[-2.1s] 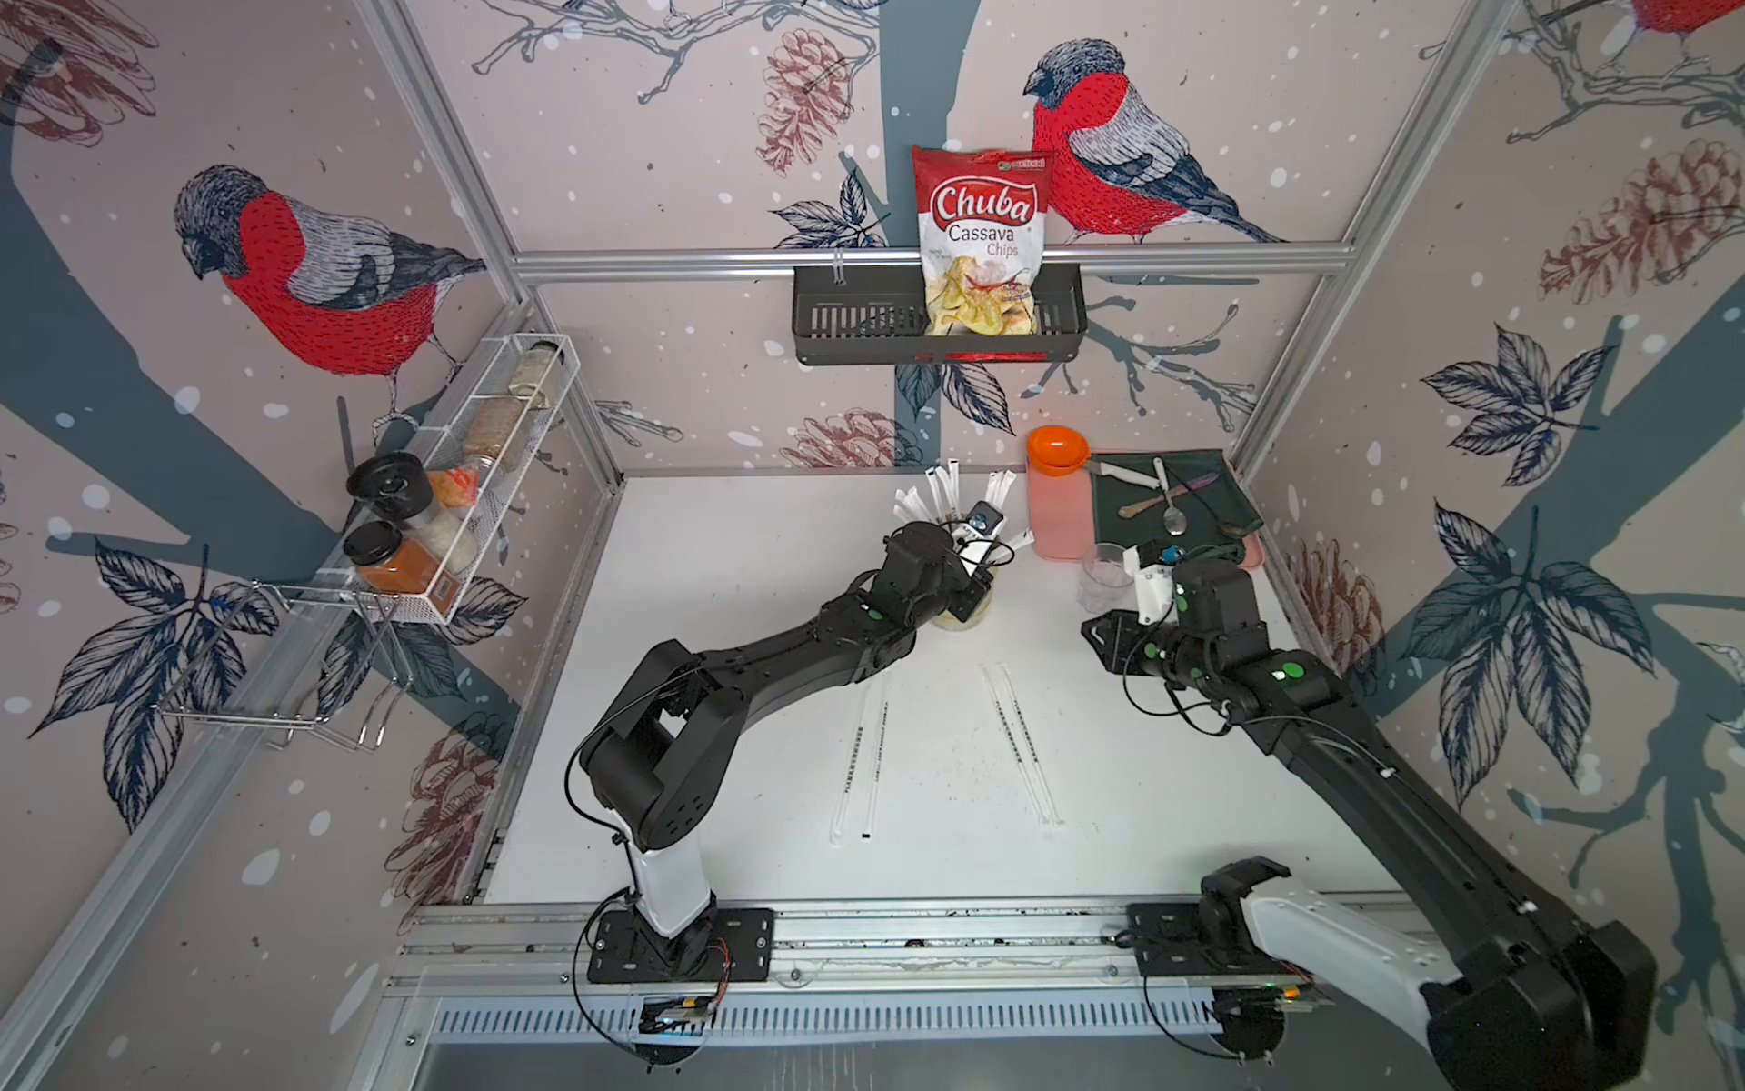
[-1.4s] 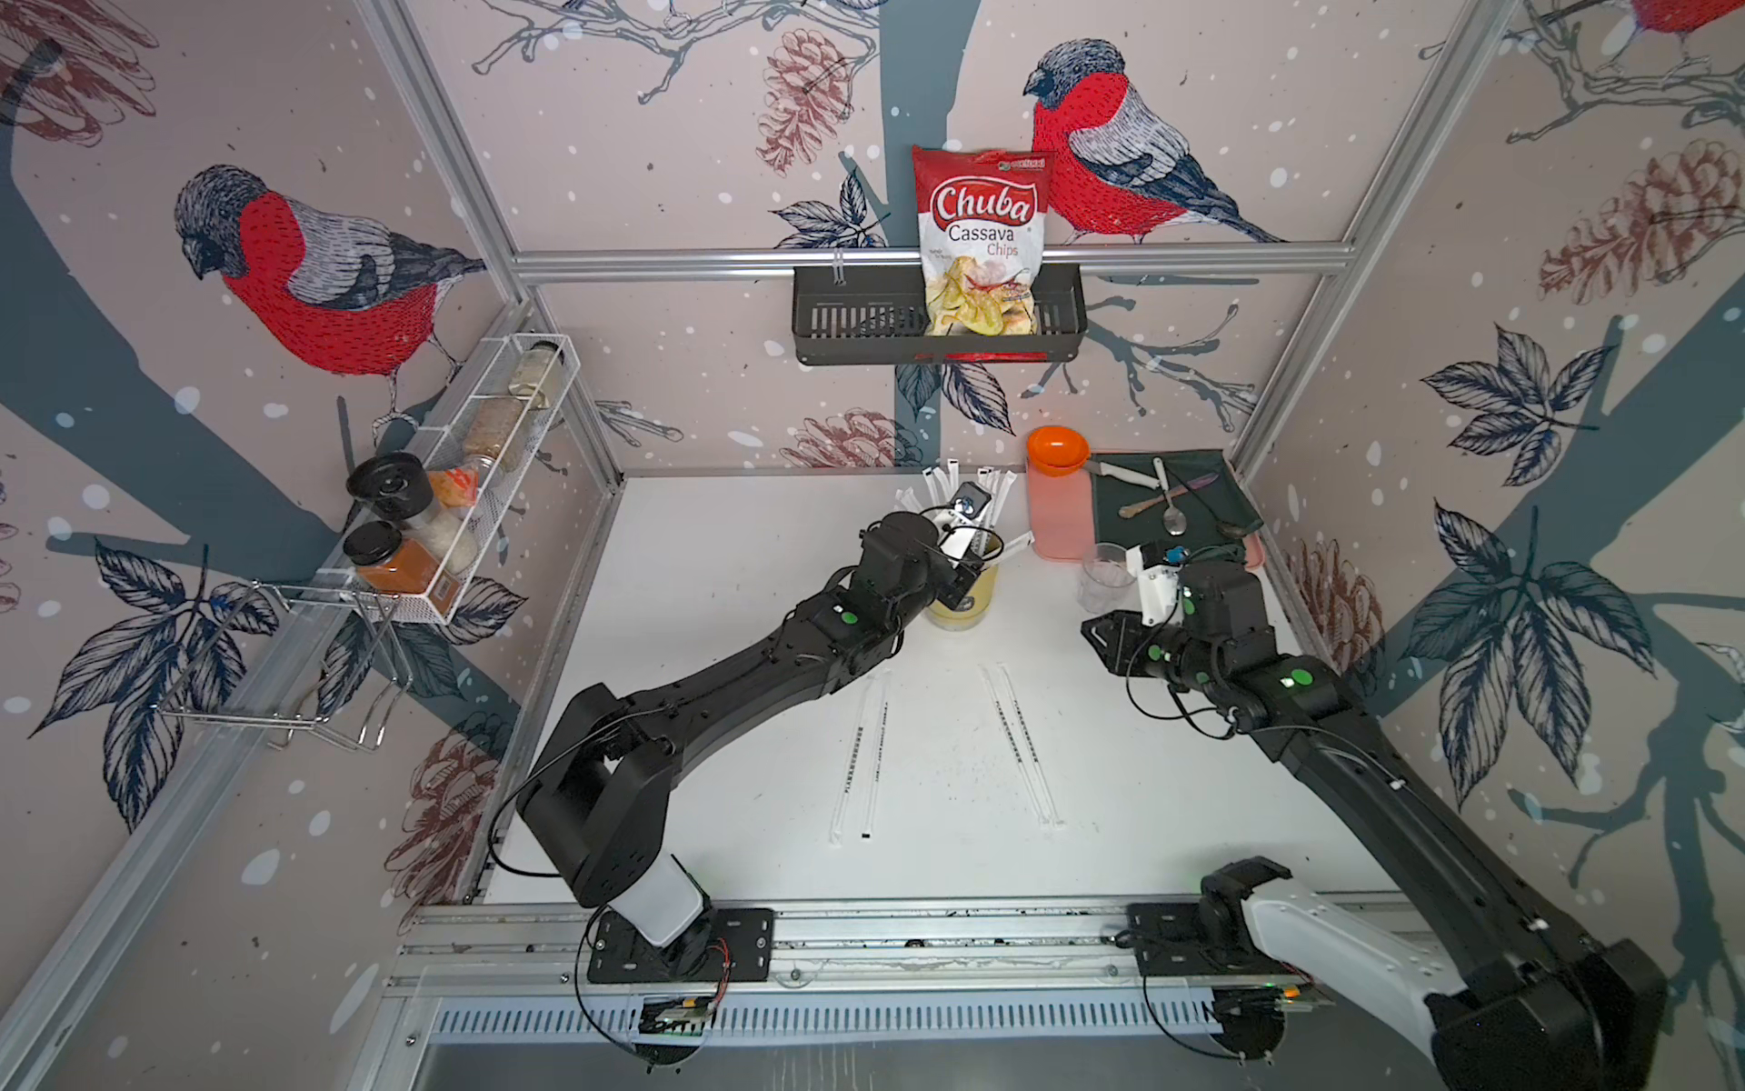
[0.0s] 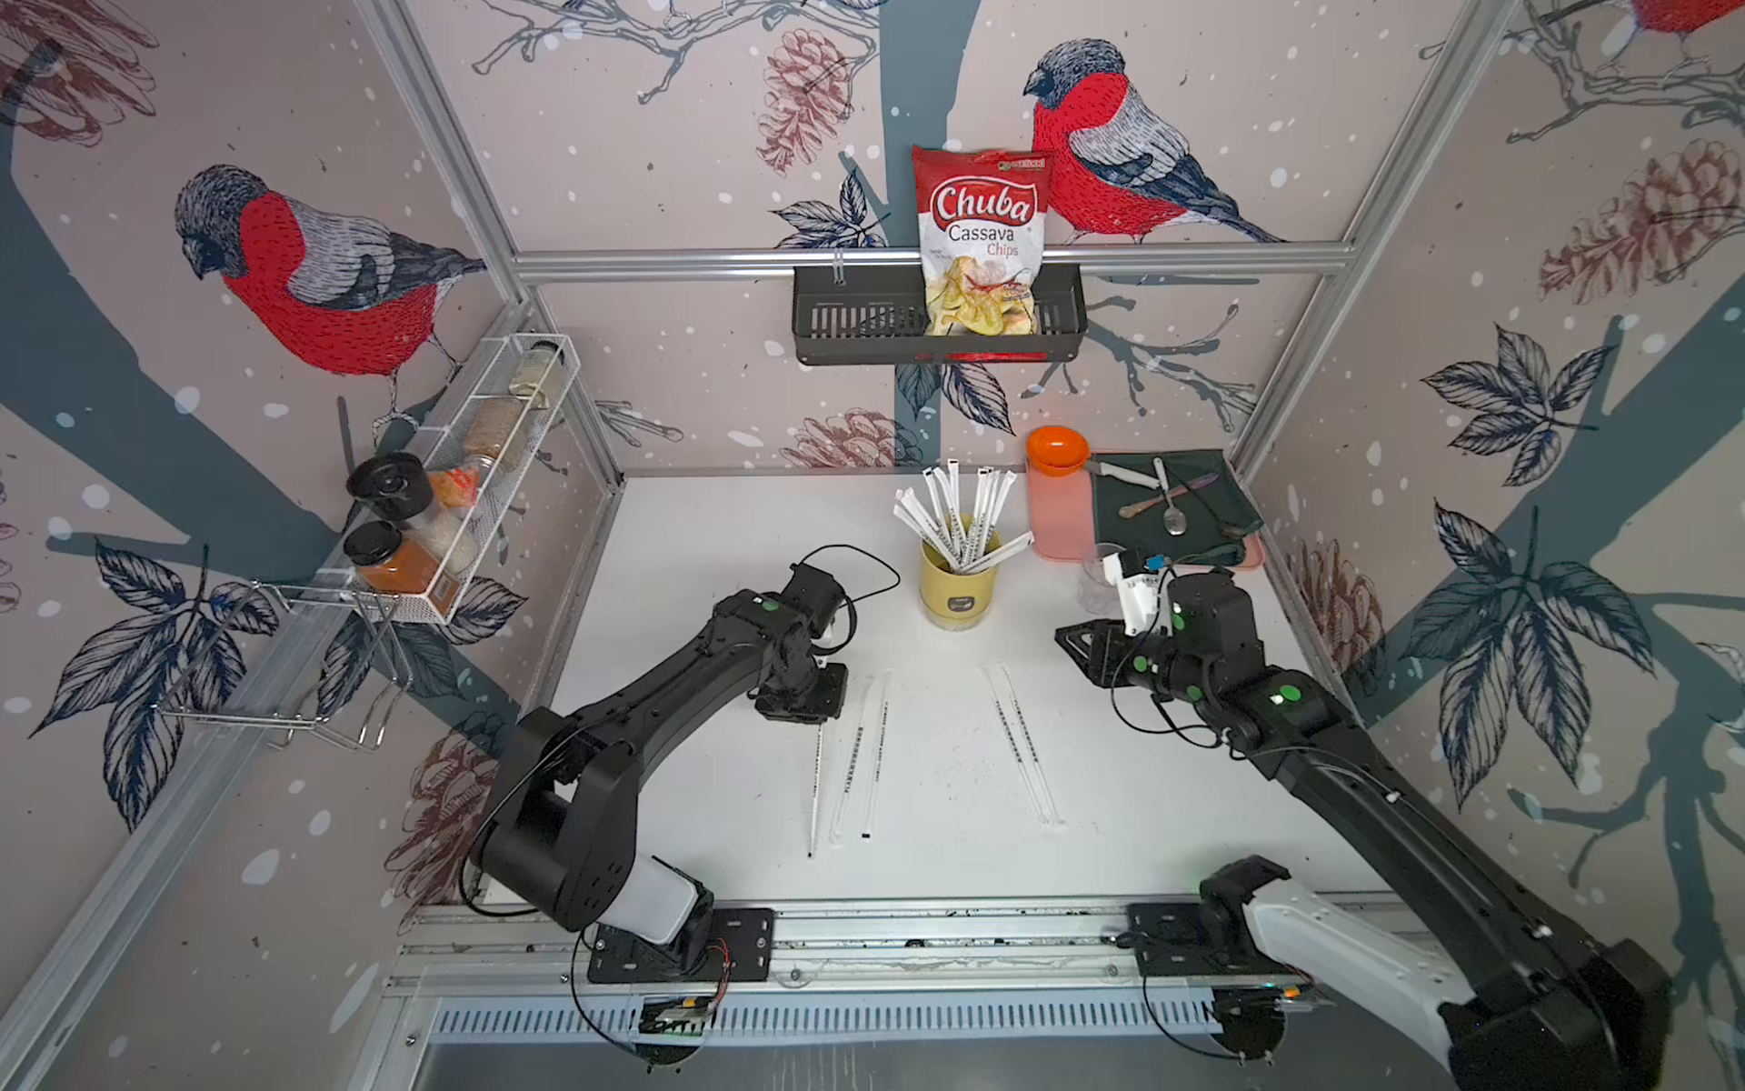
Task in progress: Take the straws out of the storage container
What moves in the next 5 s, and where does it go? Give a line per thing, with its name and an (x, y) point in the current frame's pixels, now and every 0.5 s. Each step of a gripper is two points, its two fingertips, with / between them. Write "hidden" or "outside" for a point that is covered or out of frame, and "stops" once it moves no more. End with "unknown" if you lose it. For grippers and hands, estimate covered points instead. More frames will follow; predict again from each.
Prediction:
white paper-wrapped straw: (982, 565) (982, 565) (982, 565) (982, 565) (982, 565) (982, 565) (982, 565) (982, 565) (984, 560) (1002, 569) (1043, 646)
robot's left gripper: (823, 718)/(825, 719) (834, 709)/(836, 709) (829, 700)/(841, 702) (828, 604)/(843, 605) (812, 552)/(831, 555) stops
robot's right gripper: (1057, 635)/(1069, 635) (1054, 638)/(1066, 638) (1052, 640)/(1064, 640) (1040, 603)/(1054, 603) (1006, 562)/(1021, 564) (997, 553)/(1007, 555) (1007, 549)/(1018, 551) (1010, 548)/(1011, 548) (1009, 536)/(1010, 536) (1030, 486)/(1032, 486) (1071, 623)/(1072, 623)

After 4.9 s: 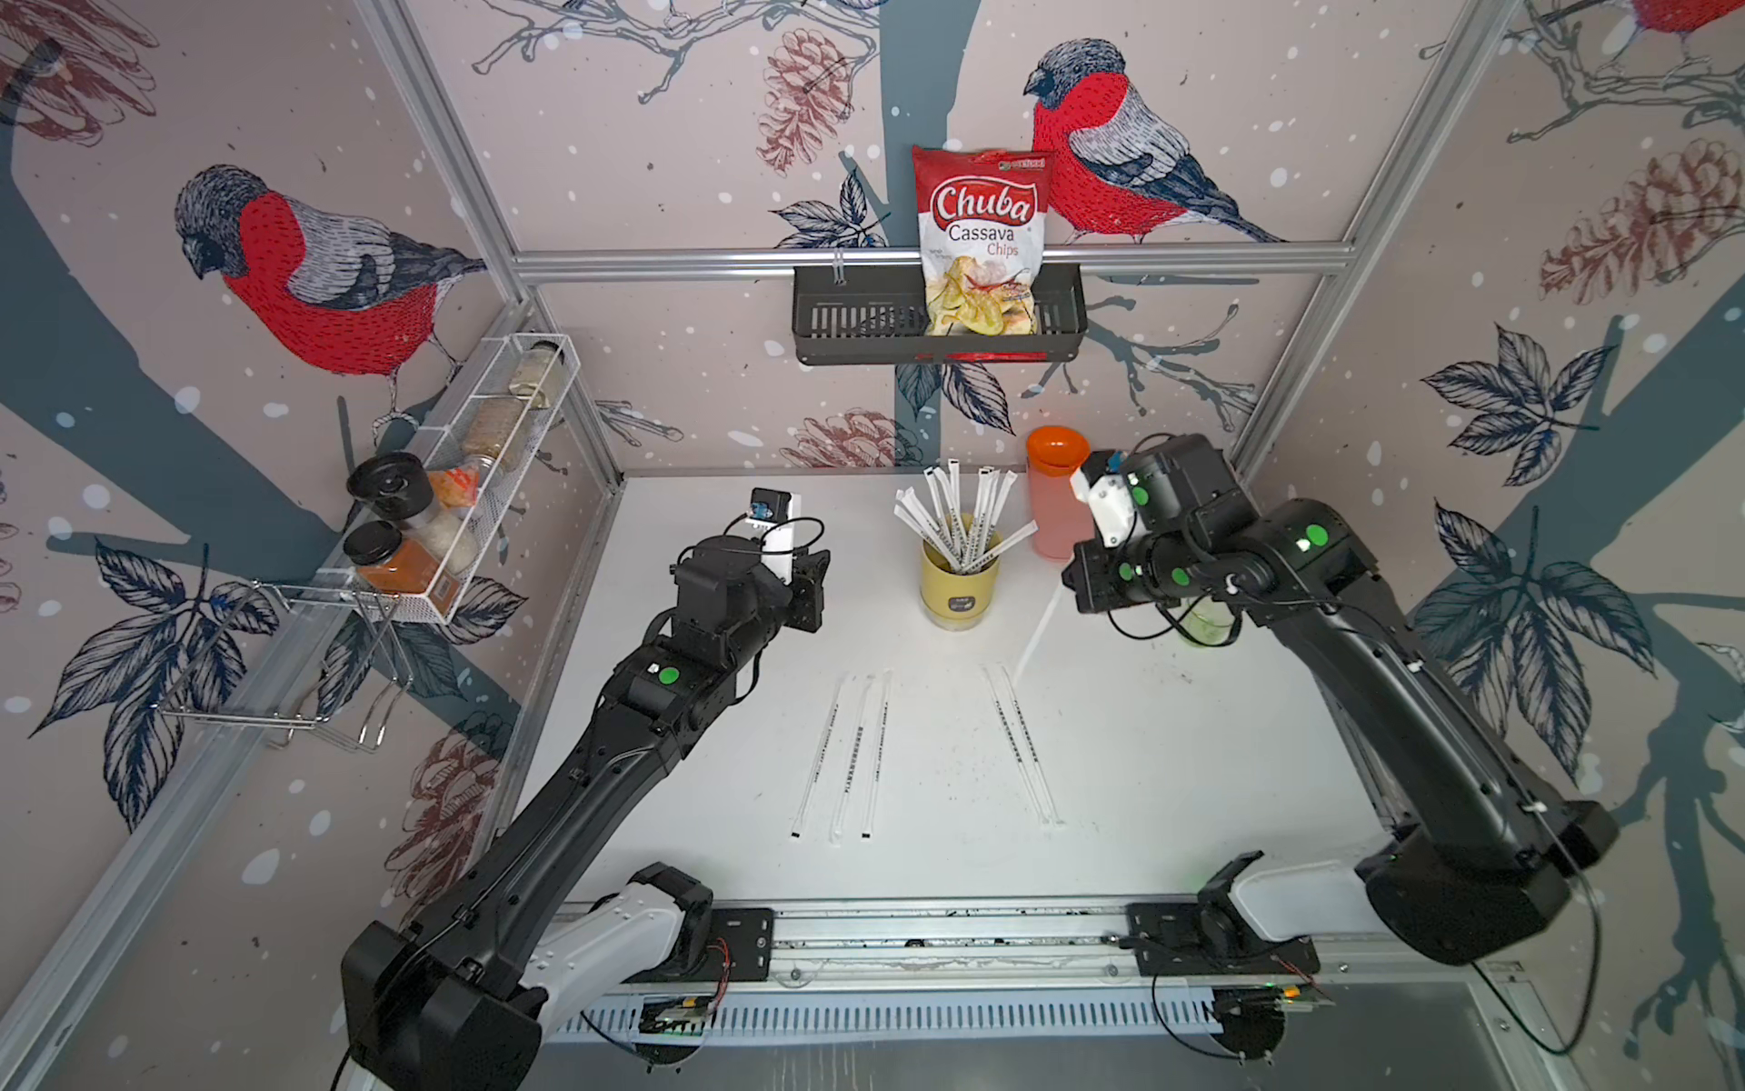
white paper-wrapped straw: (1039, 630) (1059, 712) (1071, 758) (1070, 752) stops
robot's left gripper: (807, 551)/(827, 555) (817, 555)/(836, 559) (821, 557)/(840, 561) (823, 558)/(842, 563) (824, 559)/(844, 564) (824, 559)/(843, 564) (824, 559)/(844, 564) (825, 559)/(844, 564) (829, 562)/(848, 567) (982, 537)/(998, 548) (1008, 535)/(1022, 547)
robot's right gripper: (1064, 579)/(1066, 578) (1069, 704)/(1070, 704) (1053, 692)/(1054, 691) (1042, 685)/(1043, 685) (1030, 681)/(1041, 679) (1041, 677)/(1053, 675) (1059, 726)/(1076, 726) (1049, 725)/(1066, 727) (1032, 686)/(1048, 687) (1091, 613)/(1108, 616) (1123, 600)/(1141, 604)

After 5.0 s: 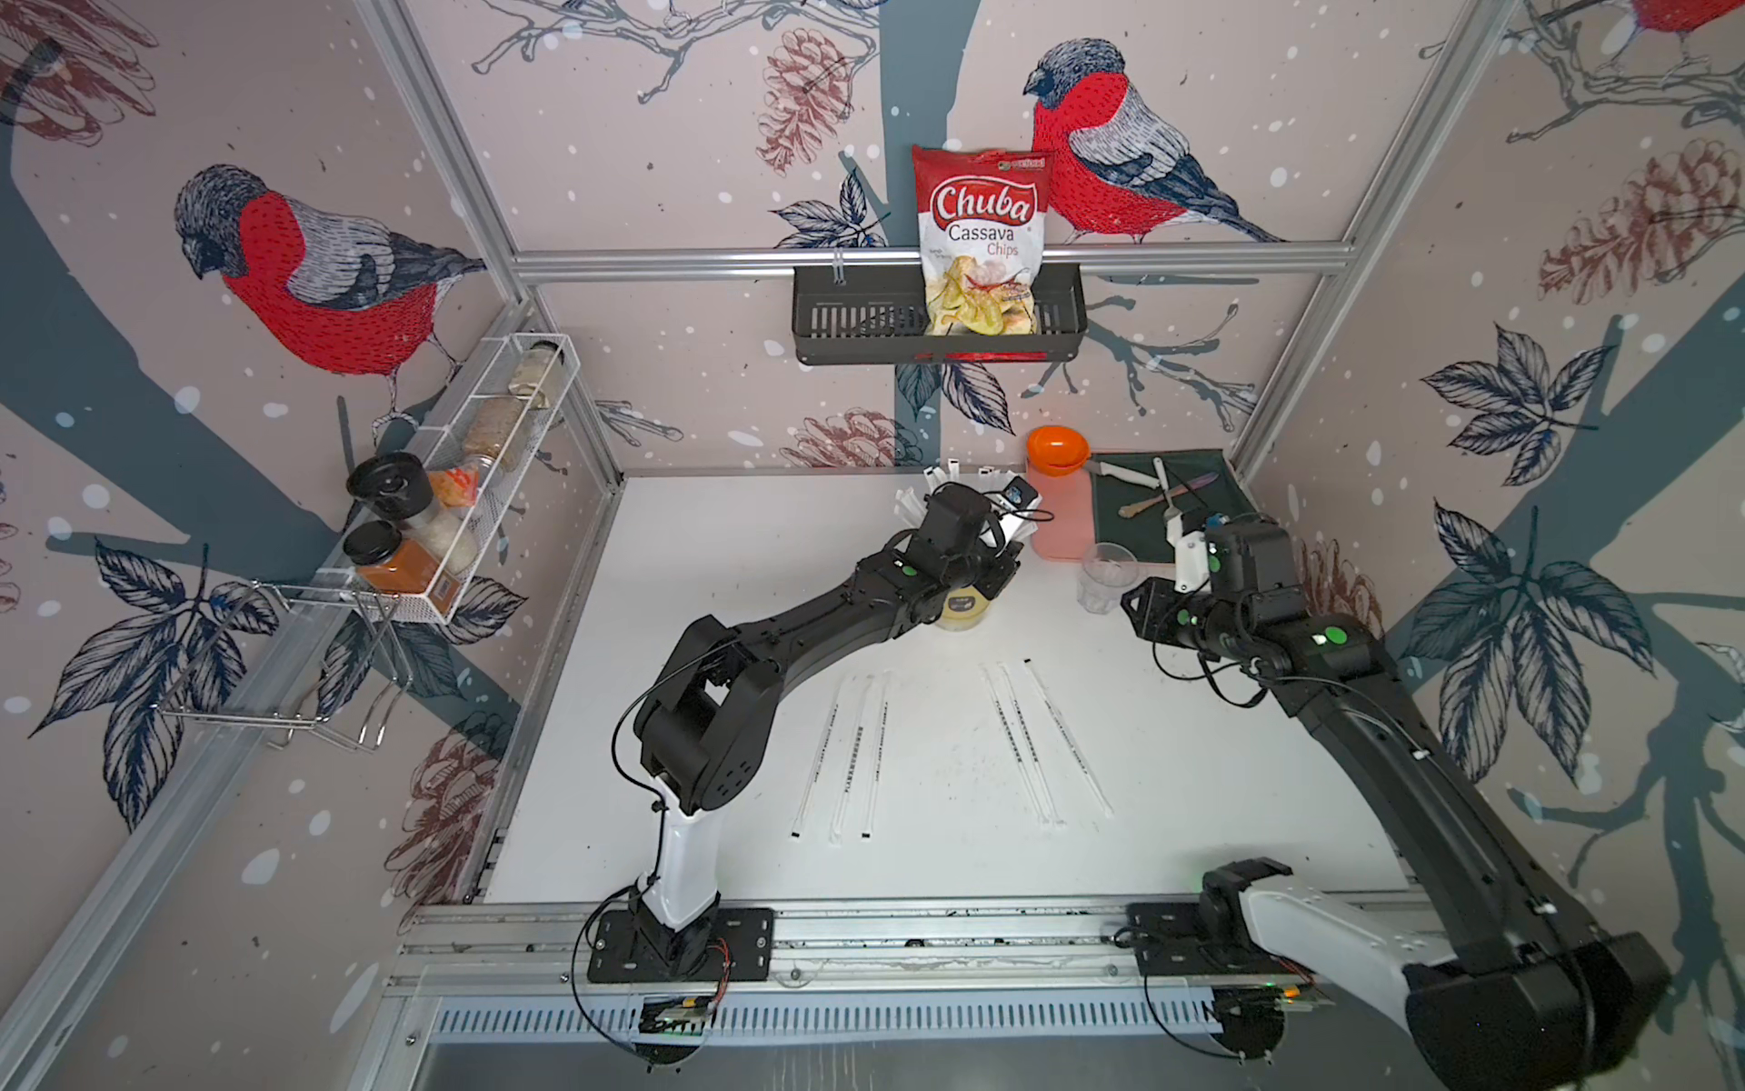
white paper-wrapped straw: hidden hidden hidden hidden (903, 554) (837, 702) (805, 752) stops
robot's left gripper: (1008, 535)/(1022, 547) (1007, 540)/(1016, 549) (1003, 534)/(1005, 536) (994, 496)/(996, 498) (929, 470)/(932, 472) (832, 645)/(835, 645) (816, 685)/(818, 685) (812, 691)/(821, 694) (808, 665)/(820, 667) (813, 575)/(835, 581) (811, 569)/(833, 576)
robot's right gripper: (1123, 600)/(1141, 604) (1121, 603)/(1138, 607) (1119, 608)/(1135, 611) (1117, 604)/(1134, 607) (1108, 598)/(1124, 601) (1077, 606)/(1092, 607) (1068, 619)/(1082, 620) (1065, 618)/(1079, 619) (1062, 611)/(1077, 613) (1013, 542)/(1029, 543) (1012, 519)/(1028, 520)

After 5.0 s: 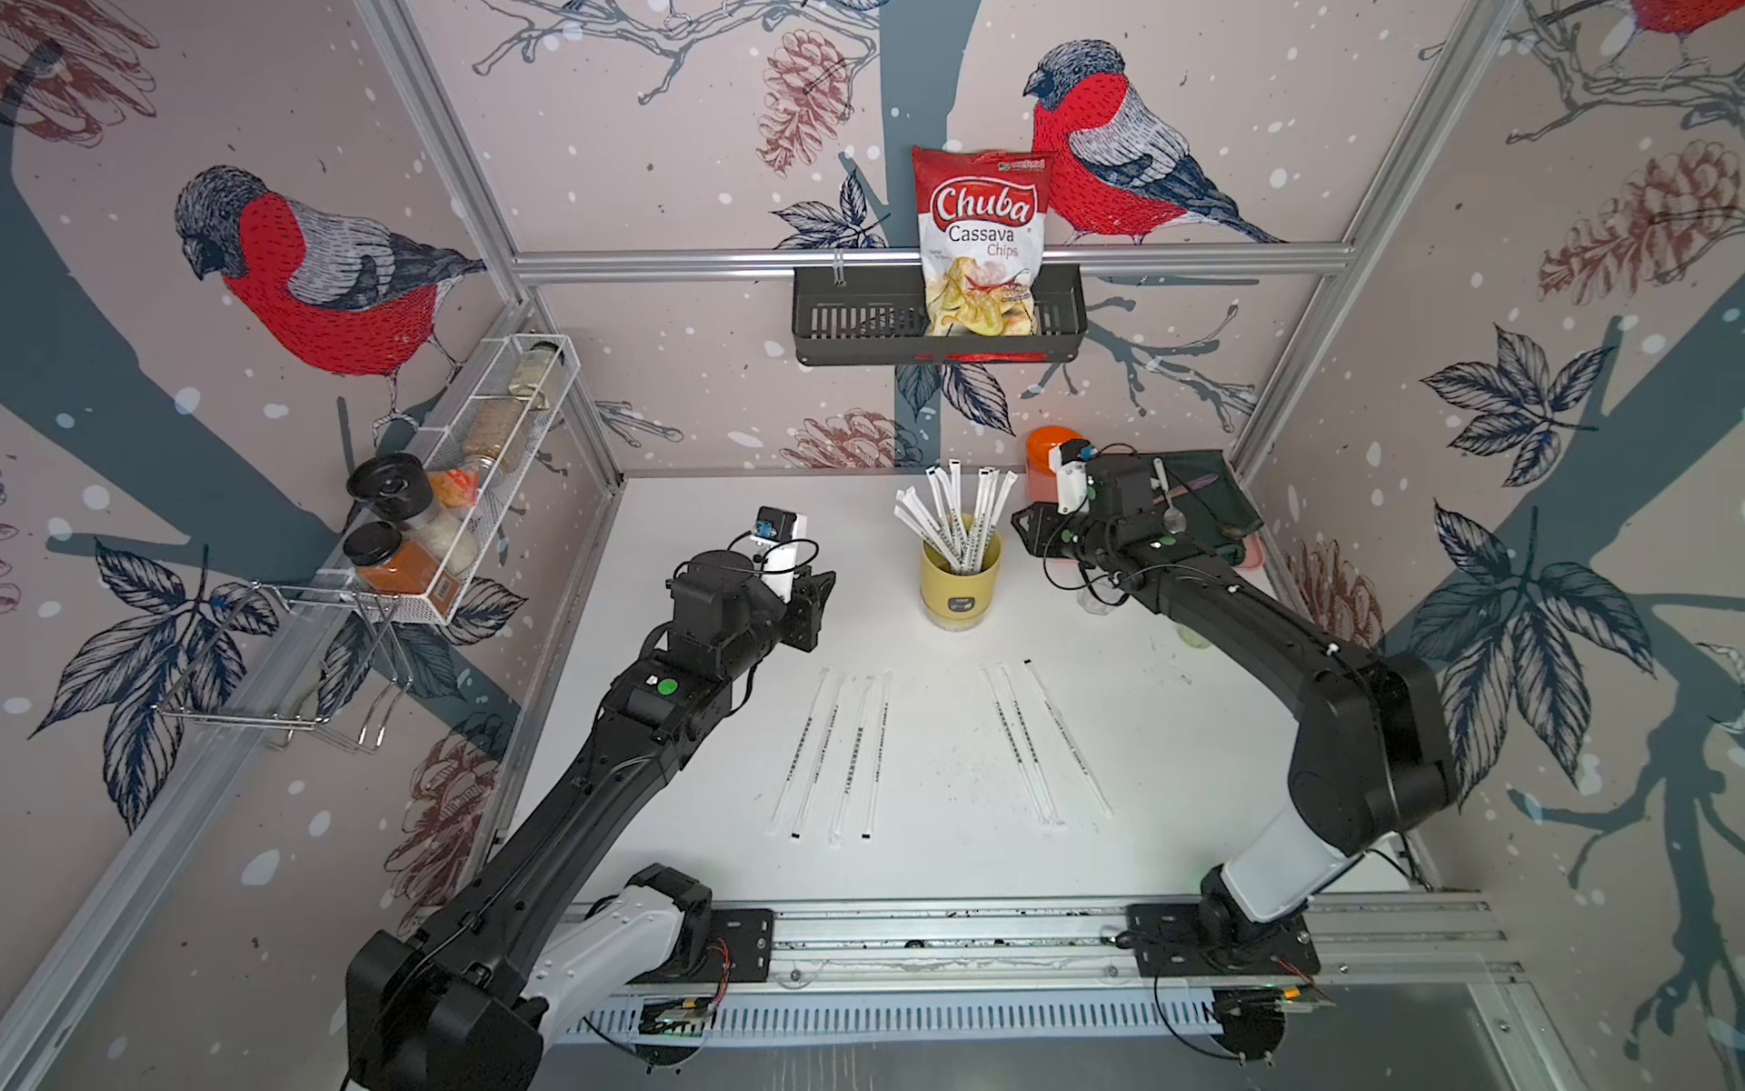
white paper-wrapped straw: (982, 535) (982, 535) (982, 535) (982, 535) (982, 535) (982, 535) (984, 530) (997, 514) (993, 485) (1038, 480) (1080, 704)
robot's right gripper: (1012, 519)/(1028, 520) (1012, 517)/(1027, 517) (1008, 518)/(1021, 518) (1003, 515)/(1014, 515) (995, 513)/(1005, 512) (991, 508)/(997, 508) (998, 502)/(1001, 501) (1012, 484)/(1016, 484) (1004, 454)/(1008, 453) (1049, 439)/(1053, 438) (1064, 650)/(1067, 650)

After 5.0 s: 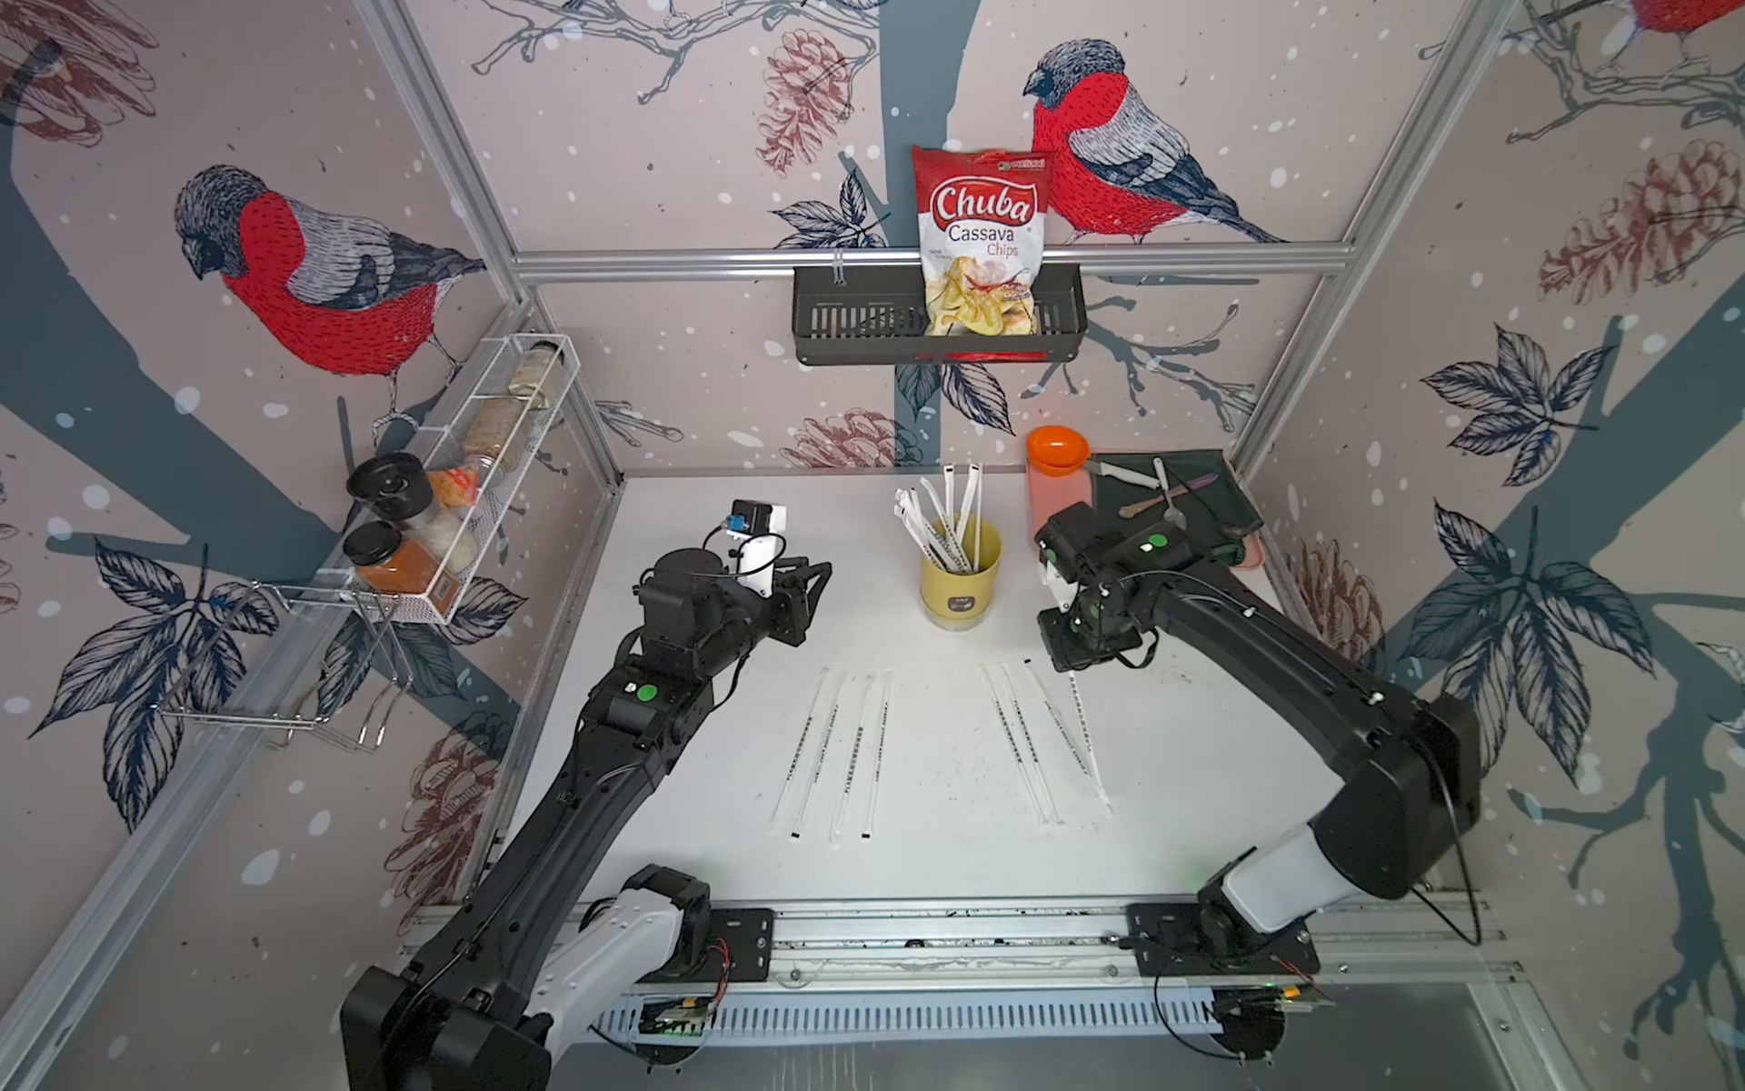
white paper-wrapped straw: (1082, 720) (1072, 745) (1063, 745) stops
robot's left gripper: (808, 562)/(829, 568) (809, 562)/(830, 569) (811, 565)/(832, 571) (812, 566)/(833, 572) (812, 566)/(833, 572) (851, 576)/(871, 582) (918, 542)/(934, 543) (913, 539)/(927, 538) (920, 533)/(926, 533) (924, 530)/(926, 530) (922, 515)/(924, 515)
robot's right gripper: (1064, 657)/(1066, 656) (1051, 683)/(1055, 682) (1040, 687)/(1044, 686) (1026, 698)/(1033, 697) (1023, 695)/(1032, 692) (1059, 620)/(1069, 619) (1089, 597)/(1099, 597) stops

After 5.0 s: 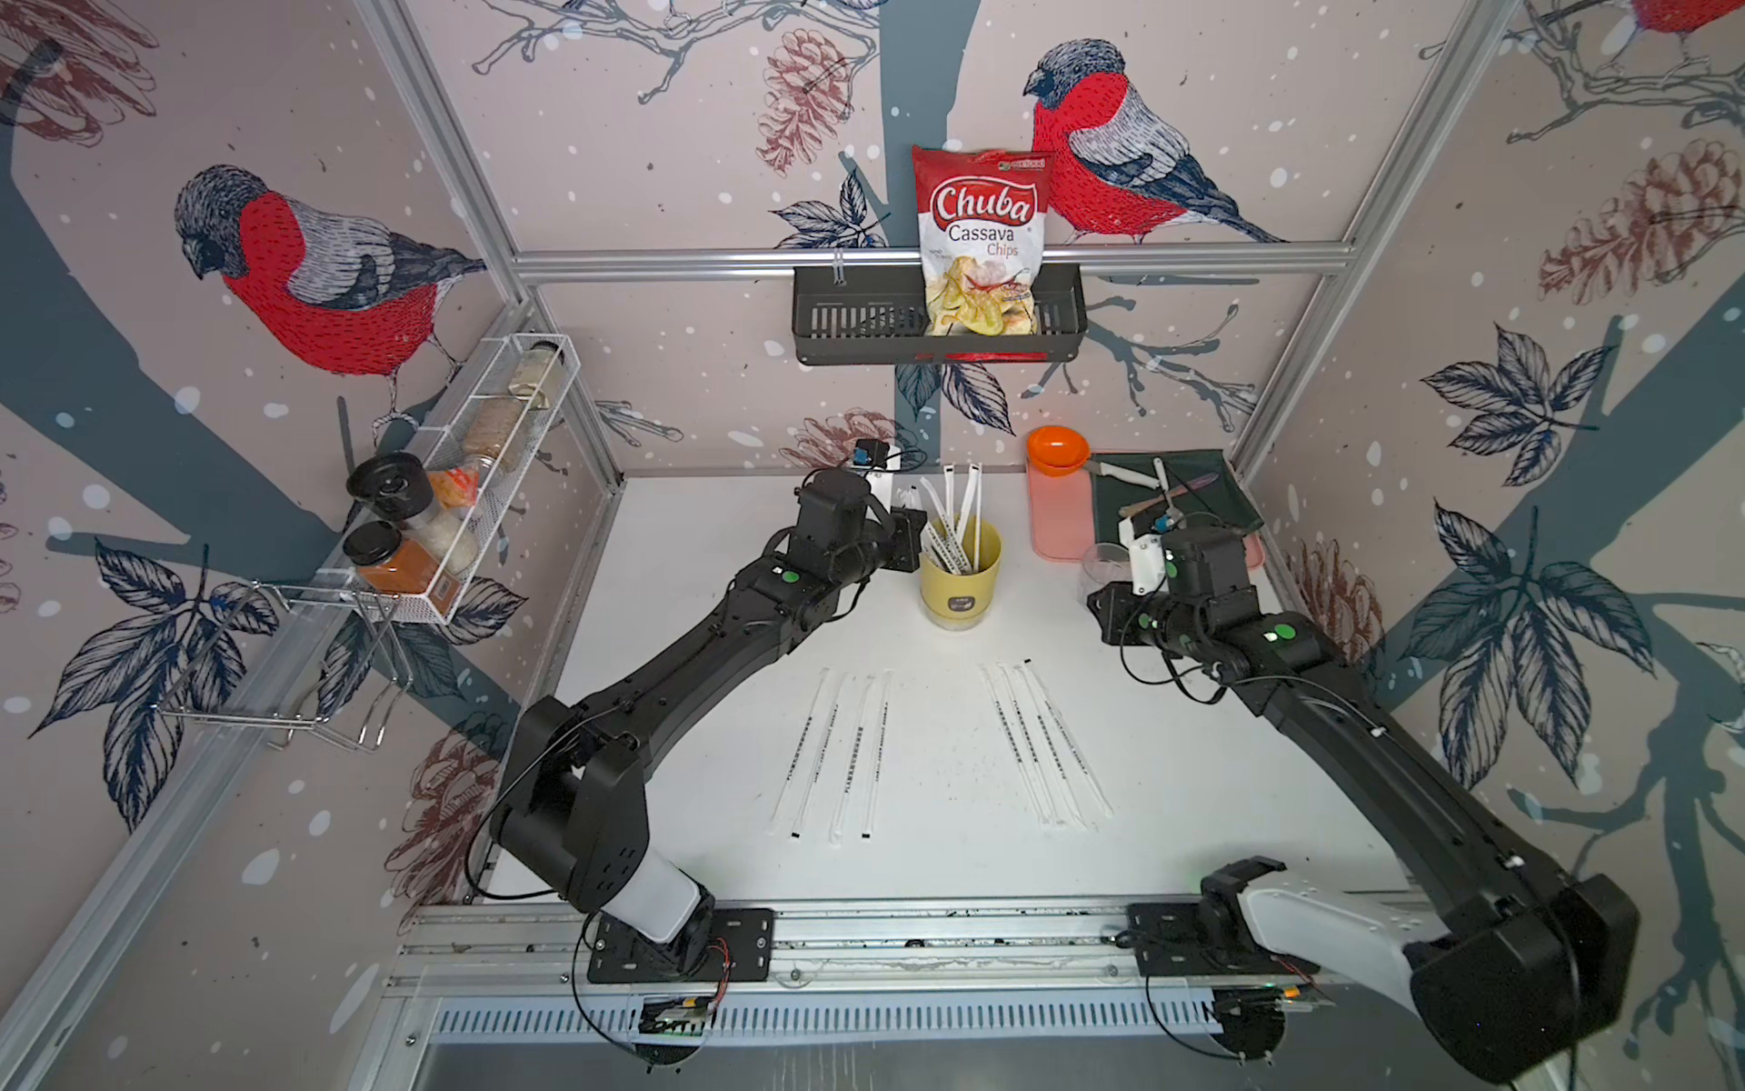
white paper-wrapped straw: (933, 543) (922, 532) (903, 589) (890, 712) (902, 754) (906, 760) (902, 756) (873, 747) stops
robot's left gripper: (923, 516)/(925, 516) (898, 488)/(900, 488) (894, 542)/(896, 543) (900, 657)/(902, 657) (911, 683)/(913, 684) (906, 696)/(907, 697) (902, 694)/(907, 695) (899, 684)/(908, 686) (890, 688)/(898, 690) (851, 582)/(864, 584) (820, 563)/(843, 566)
robot's right gripper: (1089, 601)/(1100, 601) (1088, 600)/(1099, 600) (1076, 610)/(1087, 609) (1054, 625)/(1064, 624) (1052, 634)/(1062, 633) (1053, 634)/(1063, 633) (1052, 636)/(1063, 635) (1053, 637)/(1063, 637) (1044, 634)/(1055, 633) (1003, 562)/(1020, 561) (971, 498)/(989, 498)

